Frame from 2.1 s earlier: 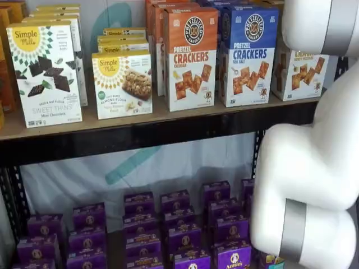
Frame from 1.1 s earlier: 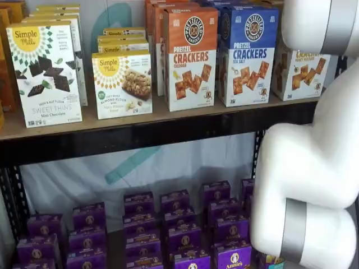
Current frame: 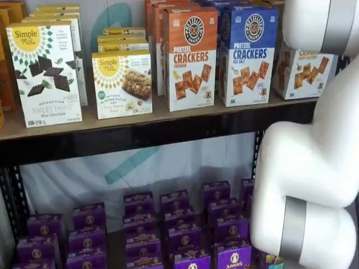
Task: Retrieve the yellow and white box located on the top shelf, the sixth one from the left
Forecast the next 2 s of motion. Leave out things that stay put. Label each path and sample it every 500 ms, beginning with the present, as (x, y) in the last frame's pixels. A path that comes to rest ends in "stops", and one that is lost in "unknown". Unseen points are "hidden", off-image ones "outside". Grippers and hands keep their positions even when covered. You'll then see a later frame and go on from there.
yellow and white pretzel cracker box: (306, 51) (311, 50) (313, 54) (307, 60) (302, 66)

